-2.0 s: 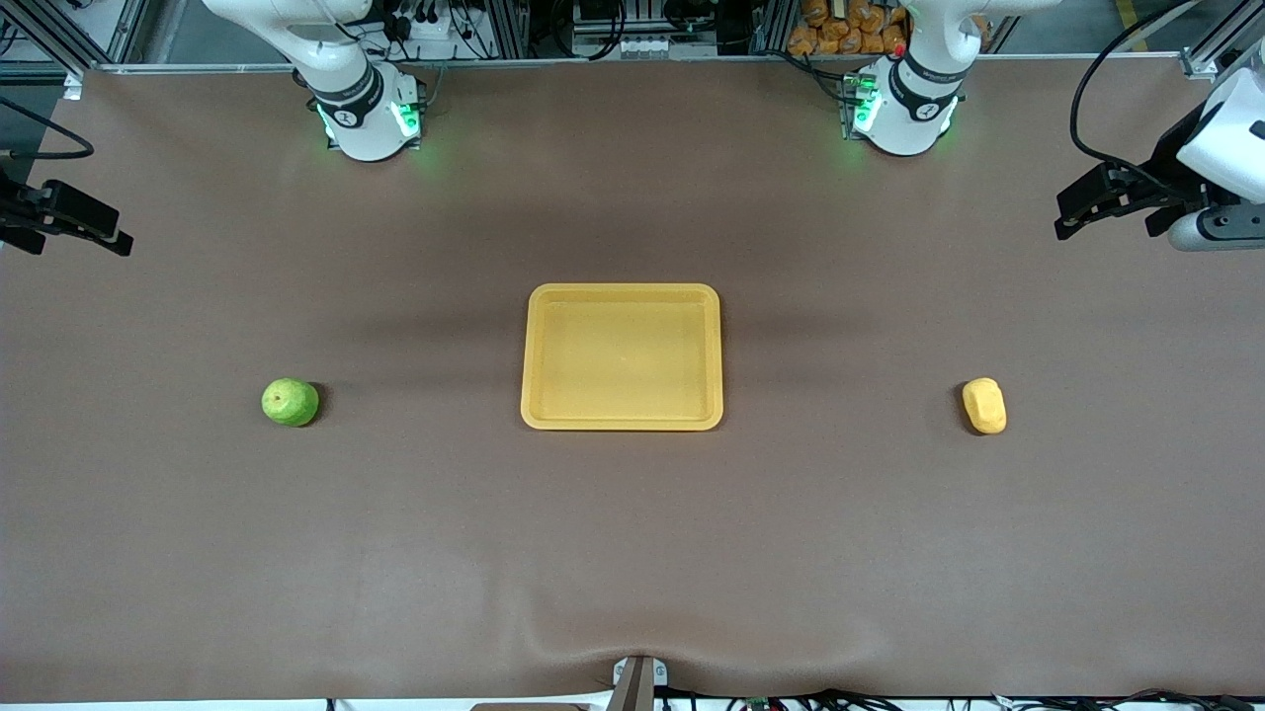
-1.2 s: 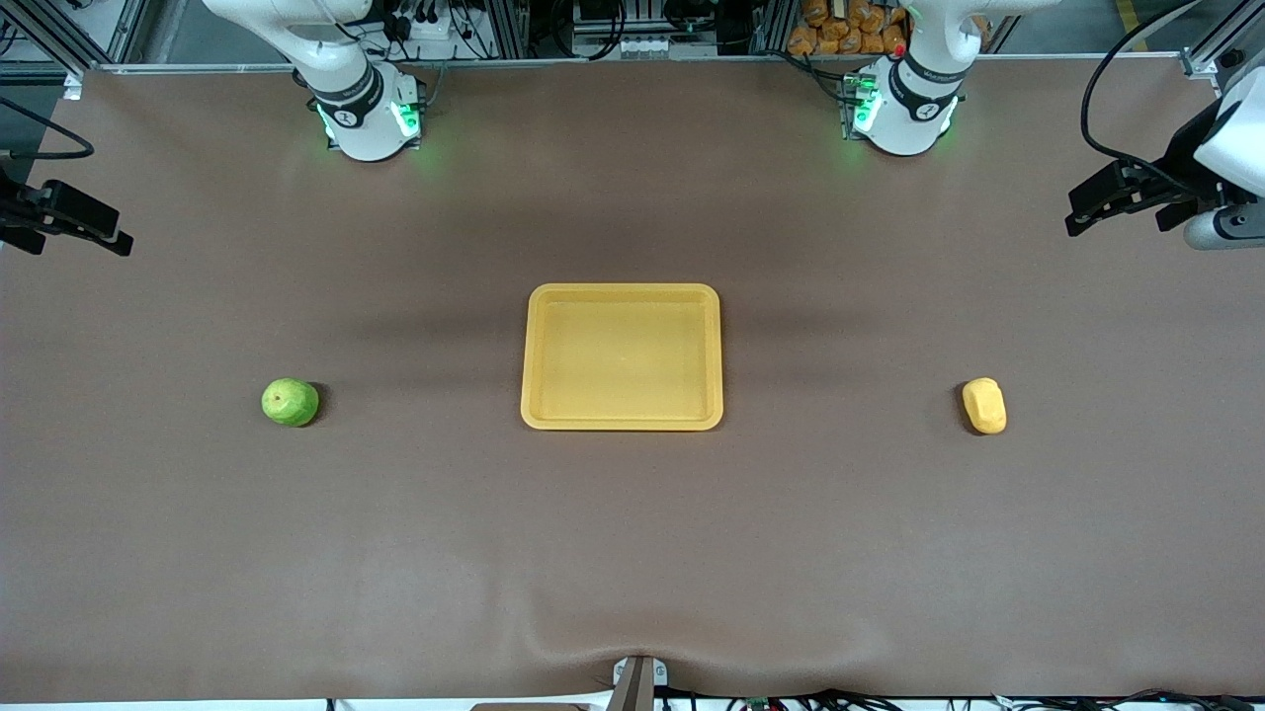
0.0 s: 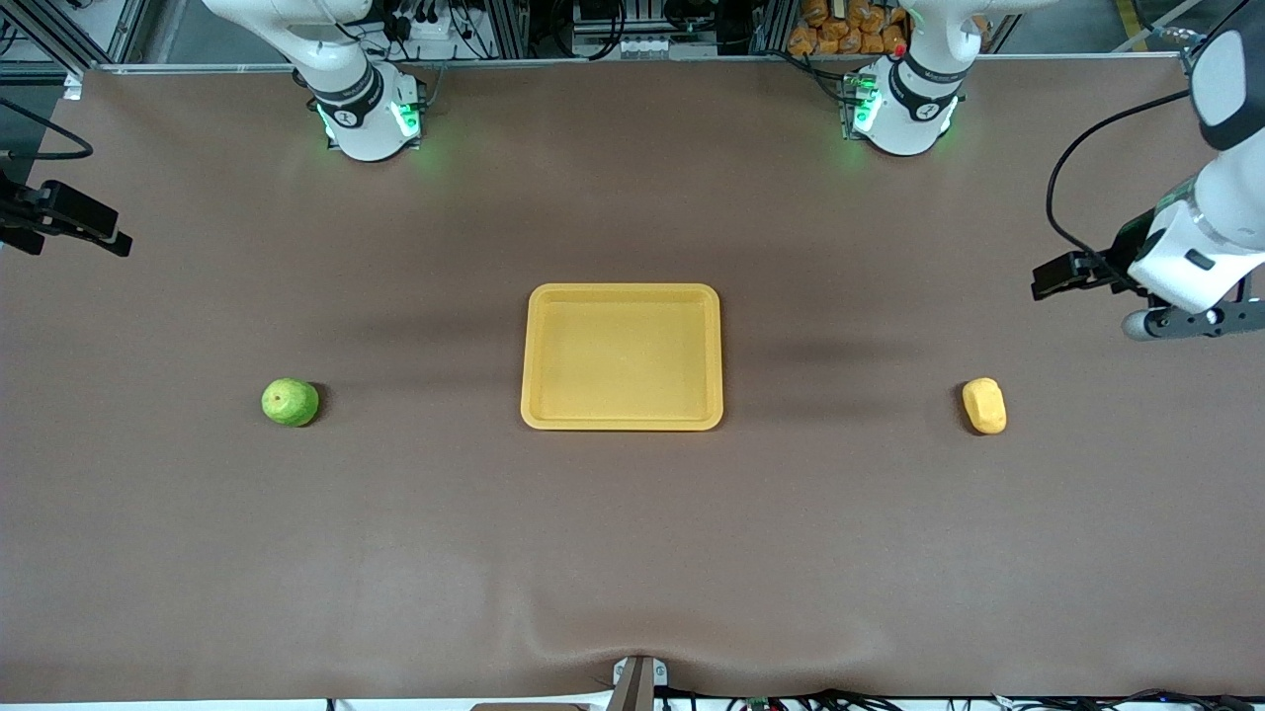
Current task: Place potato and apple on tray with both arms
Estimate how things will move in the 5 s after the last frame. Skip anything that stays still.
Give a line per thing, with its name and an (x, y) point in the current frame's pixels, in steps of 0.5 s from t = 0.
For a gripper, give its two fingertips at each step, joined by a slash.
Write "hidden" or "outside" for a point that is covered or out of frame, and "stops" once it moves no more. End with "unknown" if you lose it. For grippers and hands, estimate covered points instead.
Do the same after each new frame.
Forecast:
robot's left gripper: (1044, 298)/(1118, 291) (1010, 327)/(1078, 321) (992, 359)/(1056, 354) (995, 378)/(1055, 371) (985, 394)/(1042, 387) (980, 399)/(1033, 391) (978, 409)/(1026, 400) (982, 413)/(1027, 404) (979, 414)/(1021, 406) (979, 414)/(1011, 407) (978, 414)/(1003, 410)
robot's right gripper: (45, 247)/(126, 248) (44, 248)/(125, 250) (43, 249)/(124, 250) (54, 268)/(134, 270) (57, 313)/(136, 315) (64, 354)/(141, 357) (120, 392)/(189, 395) (140, 398)/(207, 401) (154, 402)/(219, 405) (154, 402)/(219, 405) (191, 393)/(251, 396)

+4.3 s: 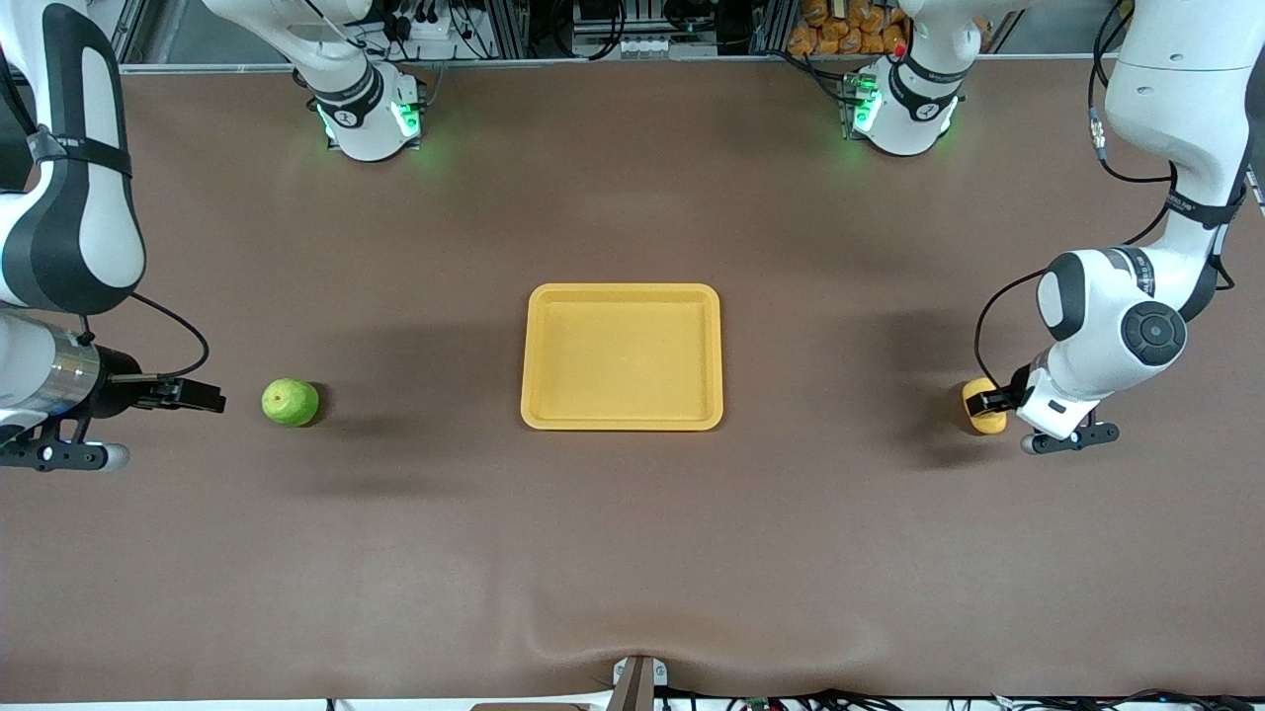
green apple: (291, 403) (291, 403) (291, 403) (291, 403) (291, 403) (288, 404) (306, 406) (367, 391) (430, 367) (487, 349) (539, 343)
yellow potato: (984, 405) (975, 405) (966, 405) (956, 404) (926, 394) (886, 384) (831, 369) (787, 359) hidden hidden hidden
robot's left gripper: (978, 414)/(1017, 407) (980, 414)/(1005, 409) (972, 419)/(998, 415) (952, 411)/(978, 408) (925, 401)/(952, 400) (882, 393)/(909, 393) (823, 375)/(851, 375) (779, 362)/(807, 363) (748, 364)/(775, 367) (707, 359)/(734, 361) (691, 362)/(717, 363)
robot's right gripper: (154, 402)/(219, 405) (170, 399)/(233, 402) (205, 388)/(262, 390) (241, 405)/(294, 405) (255, 420)/(306, 414) (263, 402)/(313, 395) (270, 407)/(312, 399) (352, 392)/(393, 368) (410, 372)/(449, 345) (465, 347)/(510, 337) (512, 342)/(554, 338)

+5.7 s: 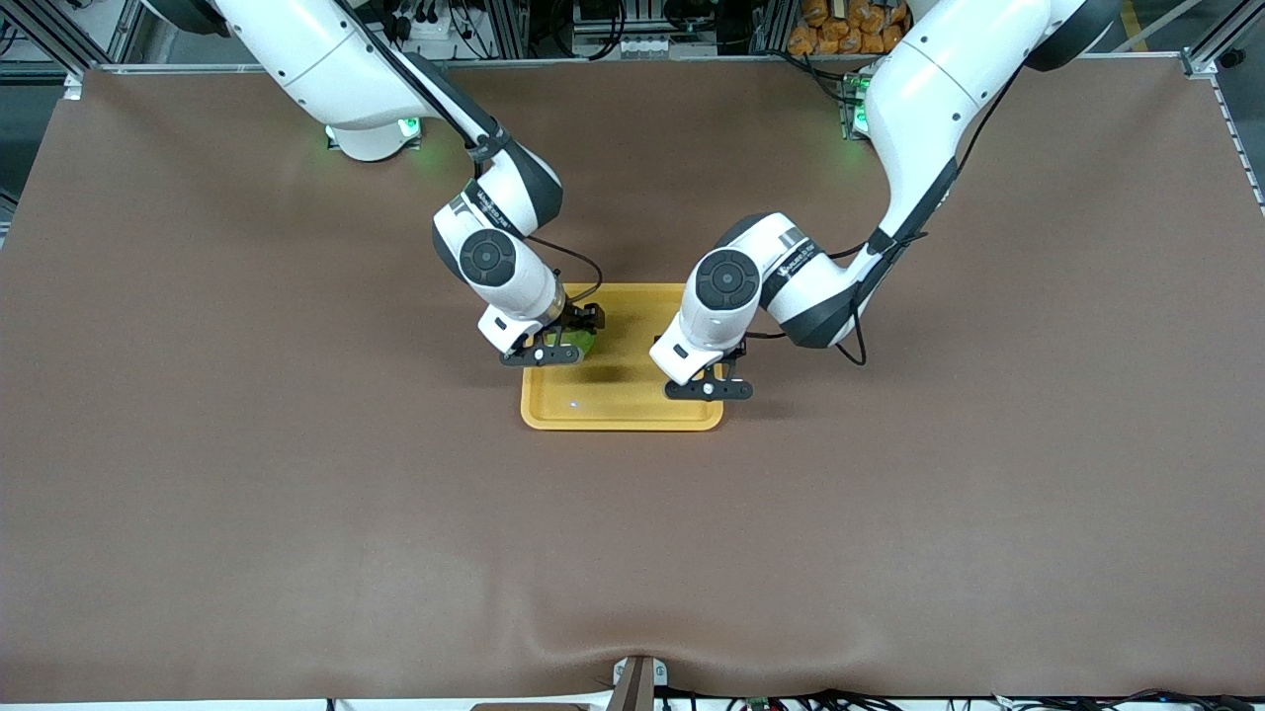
robot's left gripper: (683, 363)/(708, 363) (684, 366)/(709, 366) (678, 371)/(723, 370) (718, 391)/(774, 386) (804, 392)/(869, 383) (912, 378)/(984, 370) (967, 366)/(1044, 359) (1019, 351)/(1100, 340) (1039, 330)/(1124, 317) (1067, 299)/(1157, 292) (1067, 259)/(1155, 252)
robot's right gripper: (551, 332)/(591, 329) (543, 336)/(592, 333) (473, 343)/(527, 347) (332, 351)/(391, 356) (150, 319)/(217, 322) (67, 263)/(142, 267) (58, 236)/(135, 239) (52, 231)/(130, 234) (44, 241)/(123, 244) (44, 255)/(123, 257) (49, 257)/(128, 259)

